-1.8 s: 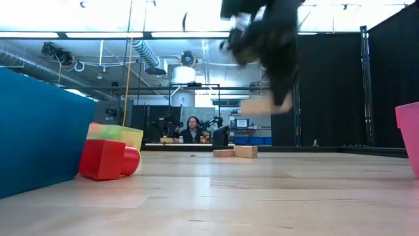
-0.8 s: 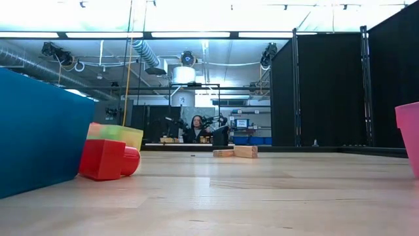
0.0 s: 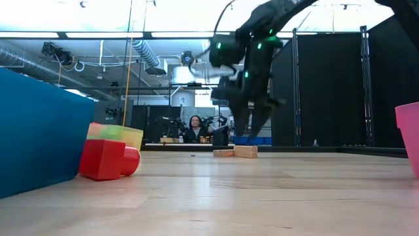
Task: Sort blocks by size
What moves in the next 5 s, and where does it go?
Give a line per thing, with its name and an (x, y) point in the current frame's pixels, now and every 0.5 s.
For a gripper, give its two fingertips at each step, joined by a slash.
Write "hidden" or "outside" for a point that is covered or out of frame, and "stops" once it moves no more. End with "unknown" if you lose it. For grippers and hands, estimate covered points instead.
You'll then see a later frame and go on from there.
light wooden block: (245, 151) (256, 123) (264, 100) hidden hidden hidden hidden hidden hidden hidden hidden
flat wooden block: (223, 153) (223, 153) (223, 153) (223, 153) (223, 153) (223, 153) (228, 153) (249, 154) (253, 154) stops
robot's right gripper: (238, 136)/(251, 137) (246, 163)/(250, 162) (279, 90)/(283, 92) outside outside (222, 74)/(236, 83) (208, 140)/(218, 144) (242, 142)/(245, 143) (253, 116)/(264, 117) (235, 130)/(258, 133) (246, 149)/(268, 152)

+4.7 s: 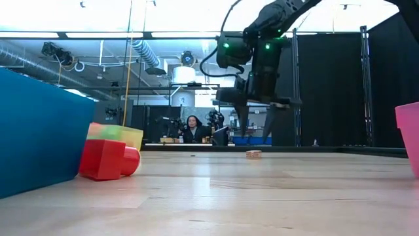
flat wooden block: (253, 154) (253, 154) (286, 155) (285, 139) (277, 119) hidden hidden hidden hidden hidden hidden
red plastic block: (108, 159) (108, 159) (108, 159) (108, 159) (108, 159) (108, 159) (108, 159) (108, 159) (108, 159) (108, 160) (144, 159)
robot's right gripper: (242, 138)/(264, 140) (246, 152)/(268, 156) (278, 162)/(299, 161) (288, 167)/(299, 167) (269, 129)/(278, 131) outside outside (219, 54)/(233, 76) (163, 68)/(177, 87) (104, 116)/(130, 125) (118, 150)/(145, 152)

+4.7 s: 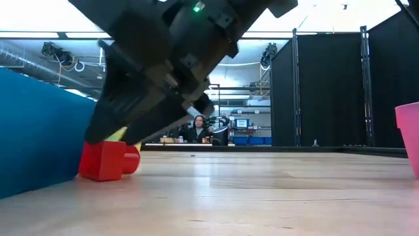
red plastic block: (108, 160) (169, 158) (229, 157) (266, 156) (266, 156) (267, 155) (176, 105) (144, 80) (114, 87) hidden hidden
robot's right gripper: (86, 134)/(117, 141) (140, 155)/(163, 156) (249, 151)/(265, 148) (251, 146)/(273, 146) (248, 159)/(282, 157) (263, 179)/(280, 177) (153, 101)/(167, 109) (144, 72)/(152, 80) (114, 97)/(115, 98) (106, 86)/(115, 96) outside

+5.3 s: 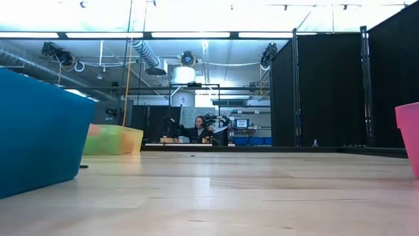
robot's left gripper: outside outside outside (92, 5)/(92, 5) (109, 22)/(109, 21) (102, 21)/(102, 21) stops
robot's right gripper: outside outside outside outside outside outside (363, 18)/(346, 34) (352, 24)/(340, 43) stops

